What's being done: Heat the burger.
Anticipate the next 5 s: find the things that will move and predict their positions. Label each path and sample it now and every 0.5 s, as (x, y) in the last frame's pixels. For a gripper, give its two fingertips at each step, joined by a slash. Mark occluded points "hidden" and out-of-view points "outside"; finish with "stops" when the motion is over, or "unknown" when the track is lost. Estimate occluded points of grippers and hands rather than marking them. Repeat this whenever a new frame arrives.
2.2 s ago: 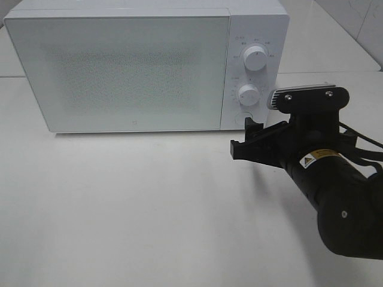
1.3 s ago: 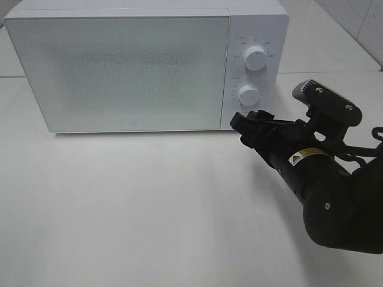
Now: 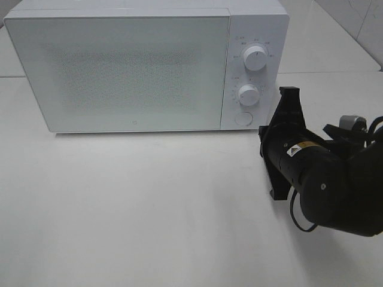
white microwave door: (124, 74) (124, 74) (124, 74) (124, 74) (124, 75) (103, 106) (86, 121) (83, 123) stops
right gripper: (262, 128)/(262, 133) (251, 124)/(251, 129) (245, 117)/(245, 122) (241, 117)/(241, 121) (240, 114)/(240, 119) (238, 115)/(238, 119) (239, 114)/(239, 119) (241, 112)/(241, 117) (244, 124)/(244, 129) (245, 138)/(246, 143) (243, 154)/(242, 160)

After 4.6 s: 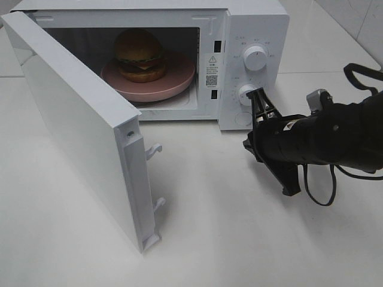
right gripper: (245, 141)/(247, 145) (242, 158)/(241, 163) (238, 173)/(241, 181) (259, 169)/(263, 176) (258, 158)/(268, 165) (258, 148)/(274, 154) (258, 138)/(279, 143) (223, 124)/(242, 130) (202, 117)/(218, 121) (187, 114)/(200, 119) (172, 109)/(181, 118)

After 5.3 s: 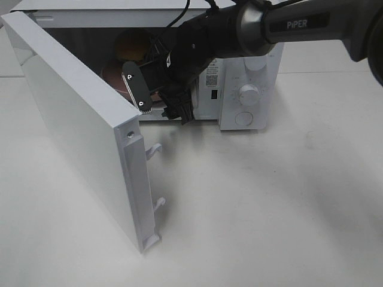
burger: (139, 56) (139, 56) (139, 56) (136, 58) (128, 65) (124, 74) (129, 81) (135, 88) (144, 78) (158, 84) (162, 99)
pink plate: (148, 77) (148, 77) (147, 76) (144, 77) (136, 82) (133, 90) (138, 98) (143, 105) (153, 98) (168, 109) (171, 130)
right gripper: (162, 105)/(169, 117) (154, 99)/(162, 115) (153, 98)/(158, 109) (152, 98)/(155, 106) (149, 102)/(152, 109) (150, 109)/(152, 116) (158, 117)/(160, 124) (167, 125)/(168, 132) (178, 121)/(181, 133) (193, 134)/(196, 146) (197, 157)/(205, 169)

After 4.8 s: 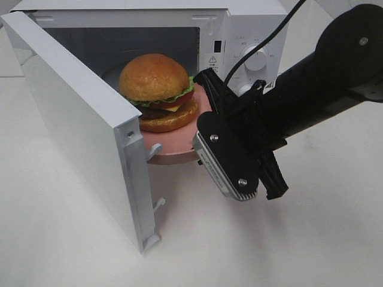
burger: (158, 93) (180, 102) (208, 106) (249, 104) (300, 99) (372, 99) hidden hidden hidden hidden hidden
pink plate: (168, 123) (188, 134) (214, 140) (256, 141) (305, 139) (373, 136) hidden hidden hidden hidden hidden
right gripper: (195, 149)/(199, 162) (213, 163)/(220, 177) (237, 173)/(244, 187) (276, 178)/(282, 193) (319, 177)/(325, 193) outside outside outside outside (382, 218)/(382, 228) (377, 227)/(378, 236)

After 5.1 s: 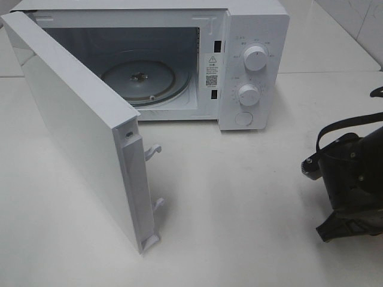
right gripper: (376, 228)/(377, 237) (375, 232)/(365, 243) (371, 228)/(353, 244) (373, 224)/(352, 239) (376, 220)/(354, 233) (378, 218)/(355, 229) outside outside outside outside outside

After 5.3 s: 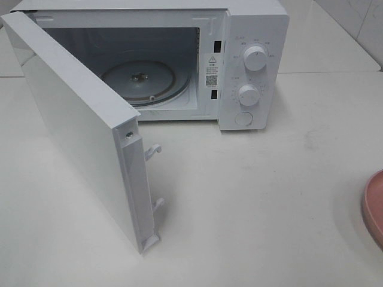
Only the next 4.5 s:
white microwave door: (83, 123) (83, 123) (83, 123) (83, 123) (83, 123) (83, 123) (87, 121) (94, 116) (103, 109) (120, 90)
left gripper: outside outside outside outside outside outside outside outside (77, 96)/(81, 100) (103, 76)/(108, 78)

